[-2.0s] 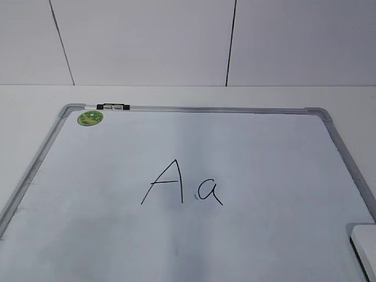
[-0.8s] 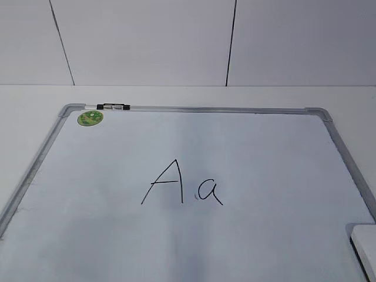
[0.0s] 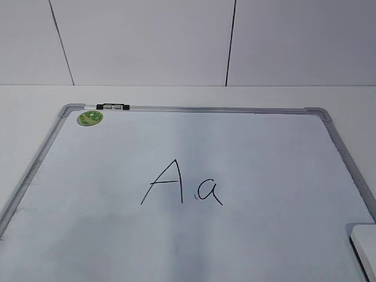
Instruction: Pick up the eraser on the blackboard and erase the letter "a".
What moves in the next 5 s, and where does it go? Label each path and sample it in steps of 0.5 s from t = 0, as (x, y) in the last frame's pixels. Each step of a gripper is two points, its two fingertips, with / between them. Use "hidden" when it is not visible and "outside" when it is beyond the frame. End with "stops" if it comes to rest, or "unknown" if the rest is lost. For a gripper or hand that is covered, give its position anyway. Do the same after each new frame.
right gripper: outside outside outside outside outside outside (374, 211)/(375, 206) (368, 237)/(375, 233) (375, 247)/(375, 242) (375, 256)/(375, 251) (373, 265)/(375, 261)

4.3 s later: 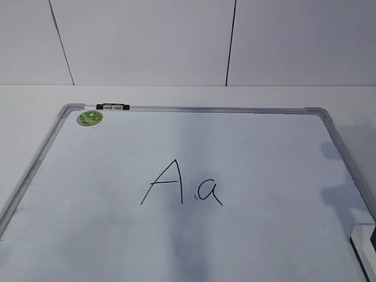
right gripper: (375, 253)/(375, 248) (374, 262)/(375, 258) (372, 271)/(375, 267) (370, 276)/(375, 273) (369, 276)/(375, 273) (368, 276)/(375, 273) (368, 280)/(375, 277) stops

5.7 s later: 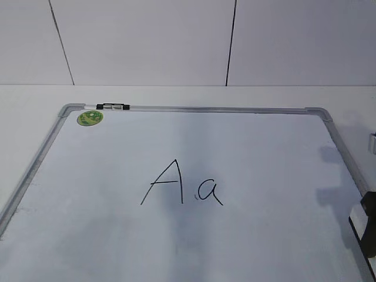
white rectangular eraser: (371, 243) (367, 242) (368, 237) (371, 223) (370, 213) (368, 214) stops
left gripper: outside outside outside outside outside (11, 146)/(0, 147) (30, 165)/(6, 168) (32, 168)/(13, 170) (34, 173)/(16, 174) (34, 173)/(19, 174) (34, 173)/(20, 175)
right gripper: (367, 257)/(375, 254) (355, 253)/(375, 250) (358, 248)/(375, 245) (362, 232)/(375, 229) (361, 223)/(375, 220) (358, 223)/(375, 220) stops

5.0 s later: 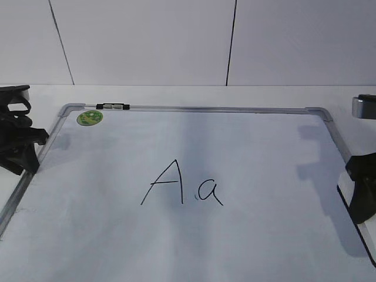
white rectangular eraser: (367, 214) (367, 214) (367, 214) (367, 215) (367, 215) (348, 195) (303, 183) (266, 183) (249, 194) (241, 201) (237, 203)
left gripper: (34, 173)/(19, 175) (34, 173)/(22, 175) (33, 173)/(24, 174) (32, 173)/(25, 174) (33, 173)/(26, 174) (33, 173)/(26, 174) (34, 172)/(27, 174) stops
right gripper: (357, 223)/(375, 220) (357, 223)/(375, 220) (356, 223)/(375, 220) (356, 223)/(375, 220) (355, 224)/(375, 221) (327, 197)/(372, 196) (281, 187)/(328, 179) (246, 188)/(288, 177) (229, 199)/(270, 188) (221, 207)/(262, 195) (217, 210)/(258, 197)

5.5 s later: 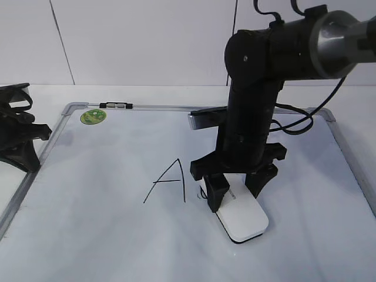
white rectangular eraser: (234, 205) (235, 203) (239, 185) (230, 188) (224, 192) (221, 193) (219, 194) (222, 193) (228, 191) (231, 189) (224, 191)
right gripper: (214, 211)/(255, 198) (215, 210)/(256, 196) (220, 192)/(260, 180) (211, 195)/(251, 184) (205, 199)/(246, 187) (201, 200)/(242, 189) (199, 201)/(240, 190) (202, 200)/(243, 189) (208, 197)/(248, 186) (211, 195)/(251, 184) (204, 199)/(244, 186)

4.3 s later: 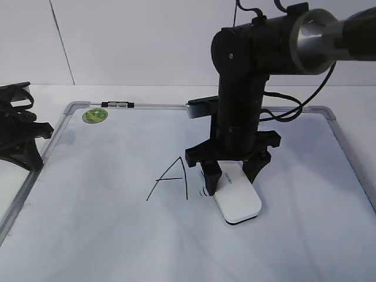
white rectangular eraser: (231, 189) (228, 189) (219, 192) (223, 187) (235, 175) (257, 149) (287, 123) (313, 131) (327, 131) (336, 154) (351, 160)
right gripper: (211, 195)/(251, 183) (208, 196)/(248, 185) (199, 201)/(239, 187) (203, 195)/(243, 182) (215, 182)/(255, 171) (238, 155)/(279, 147) (266, 127)/(310, 123) (291, 135)/(336, 131) (305, 136)/(350, 132) (314, 157)/(360, 154) (328, 163)/(373, 159)

